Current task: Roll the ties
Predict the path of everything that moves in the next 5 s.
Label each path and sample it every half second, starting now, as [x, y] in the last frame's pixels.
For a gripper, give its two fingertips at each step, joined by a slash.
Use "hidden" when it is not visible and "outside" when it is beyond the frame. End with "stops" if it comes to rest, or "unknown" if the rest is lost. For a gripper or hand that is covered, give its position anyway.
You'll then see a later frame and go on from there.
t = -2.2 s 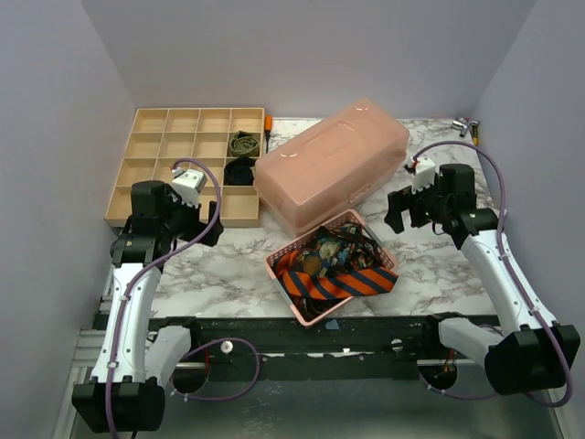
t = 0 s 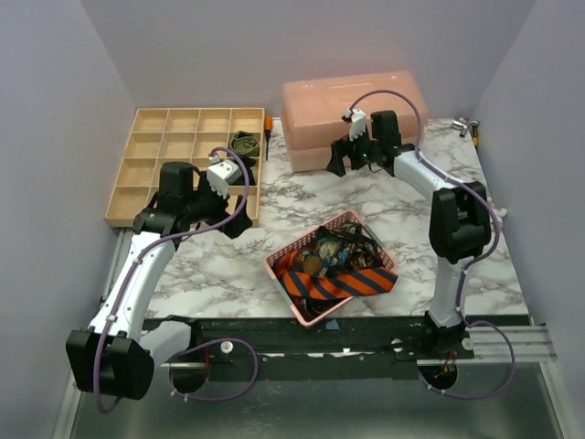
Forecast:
pink basket of ties: [331, 267] [331, 267] [331, 267] [331, 267] [331, 267] [331, 267] [331, 267] [331, 268] [330, 269] [276, 264] [223, 260]
orange and navy striped tie: [334, 283] [334, 283] [334, 283] [335, 280] [314, 246] [316, 236] [314, 222] [332, 184] [361, 137] [358, 143] [355, 149]
robot's left gripper: [229, 203]/[253, 222] [257, 234]/[273, 255] [286, 267]/[292, 285] [289, 272]/[289, 273] [298, 222]/[298, 223] [311, 208]/[311, 208] [283, 171]/[293, 186] [276, 219]/[285, 243] [280, 266]/[284, 283] [213, 252]/[220, 270] [138, 237]/[146, 256]
robot's right gripper: [328, 168]/[347, 156] [336, 203]/[349, 180] [347, 235]/[359, 213] [347, 234]/[360, 213] [336, 222]/[344, 200] [303, 241]/[303, 213] [297, 216]/[297, 216] [320, 150]/[320, 150] [362, 108]/[362, 108] [368, 107]/[368, 106] [357, 120]/[357, 120]

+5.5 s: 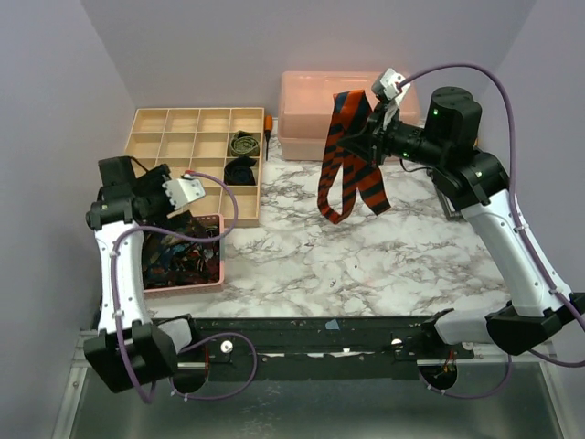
orange and navy striped tie: [352, 155] [352, 183] [353, 211] [353, 240] [352, 234] [360, 230] [375, 233] [372, 242] stops
robot's left gripper: [160, 186]/[175, 215] [210, 198]/[225, 227] [268, 252]/[269, 279] [295, 262]/[289, 289] [298, 287]/[297, 290] [274, 275]/[274, 276] [259, 262]/[259, 263] [269, 234]/[270, 235] [267, 224]/[269, 245] [292, 244]/[289, 264] [296, 236]/[295, 237]
robot's right gripper: [338, 140]/[338, 140] [362, 189]/[384, 181] [389, 232]/[406, 219] [363, 271]/[374, 251] [371, 257]/[371, 257] [394, 207]/[394, 207] [460, 228]/[460, 228] [467, 245]/[476, 242] [437, 231]/[455, 221] [415, 240]/[428, 233] [419, 239]/[429, 234]

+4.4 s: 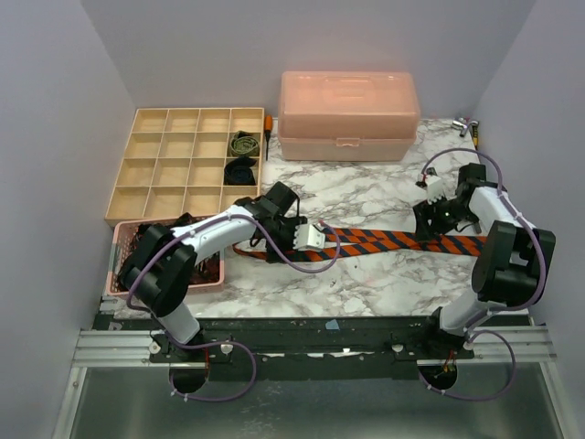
orange and navy striped tie: [367, 243] [367, 243] [367, 238] [367, 237] [369, 241] [377, 252] [378, 251] [378, 250] [367, 253] [346, 253] [348, 252]
robot's left gripper: [291, 241]/[288, 263] [293, 250]/[293, 251] [290, 216]/[290, 232] [290, 211]/[289, 239] [295, 235]/[291, 257] [293, 242]/[292, 269] [284, 213]/[294, 241] [274, 199]/[292, 224] [269, 191]/[287, 215] [267, 198]/[284, 221] [269, 203]/[284, 228]
robot's right gripper: [416, 240]/[429, 232] [418, 241]/[428, 236] [420, 234]/[433, 226] [418, 242]/[430, 234] [426, 246]/[432, 239] [448, 243]/[462, 234] [477, 235]/[493, 233] [477, 240]/[483, 239] [475, 235]/[475, 235] [419, 234]/[419, 234] [413, 251]/[413, 251]

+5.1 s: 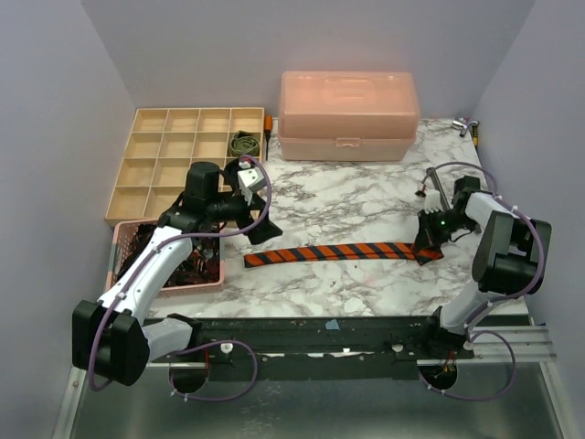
orange and navy striped tie: [349, 252] [393, 237] [400, 236] [398, 235] [397, 235] [395, 234] [394, 235] [393, 236] stops
robot's left gripper: [270, 206]/[283, 231] [270, 219]/[283, 243] [273, 214]/[286, 235] [314, 231]/[324, 236] [324, 234]/[334, 230] [322, 234]/[333, 227] [288, 183]/[300, 194] [251, 182]/[267, 197] [259, 190]/[273, 200] [319, 231]/[326, 232] [338, 225]/[351, 226]
robot's right gripper: [417, 250]/[417, 250] [463, 242]/[469, 240] [413, 217]/[429, 199] [387, 223]/[402, 210] [389, 225]/[405, 212] [389, 231]/[404, 218] [353, 234]/[364, 215] [338, 236]/[343, 223] [335, 245]/[341, 233] [361, 213]/[377, 200] [385, 195]/[411, 185]

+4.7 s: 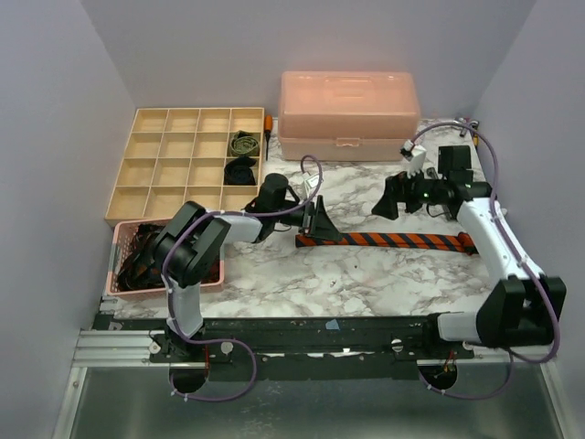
robot's left gripper: [334, 237]/[342, 236] [336, 223]/[351, 226] [327, 220]/[343, 225] [255, 161]/[271, 168] [222, 165]/[237, 169] [278, 189]/[293, 197] [330, 251]/[342, 250] [328, 251]/[340, 245] [338, 230]/[350, 229] [333, 238]/[348, 235] [289, 220]/[306, 225]
robot's right gripper: [373, 210]/[393, 199] [380, 200]/[406, 194] [361, 212]/[376, 212] [323, 228]/[329, 235] [321, 238]/[326, 248] [333, 225]/[335, 234] [360, 232]/[363, 243] [366, 229]/[367, 244] [367, 222]/[370, 236] [366, 226]/[369, 240] [362, 227]/[372, 230]

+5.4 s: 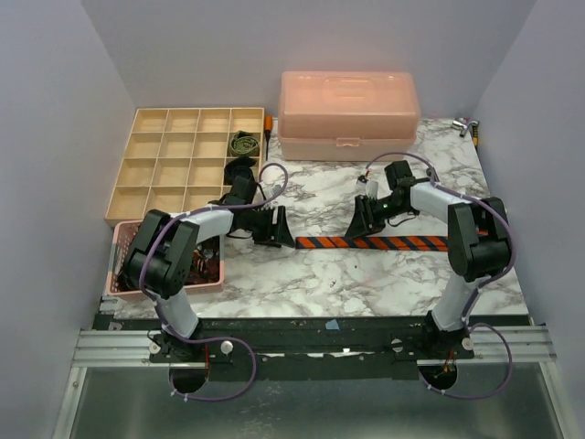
robot's left gripper: [282, 244]/[295, 244] [297, 243]/[305, 242] [298, 241]/[298, 241] [297, 242]/[298, 242] [309, 241]/[310, 241] [322, 237]/[323, 237] [336, 240]/[338, 239] [339, 240]/[341, 239] [339, 239]/[341, 238] [322, 222]/[334, 236] [322, 234]/[330, 258]
robot's right gripper: [346, 237]/[351, 237] [344, 241]/[349, 242] [343, 242]/[347, 243] [327, 244]/[330, 244] [323, 246]/[325, 247] [345, 233]/[352, 236] [348, 235]/[356, 238] [347, 237]/[354, 240] [342, 243]/[345, 243] [344, 244]/[345, 244] [345, 246]/[345, 246]

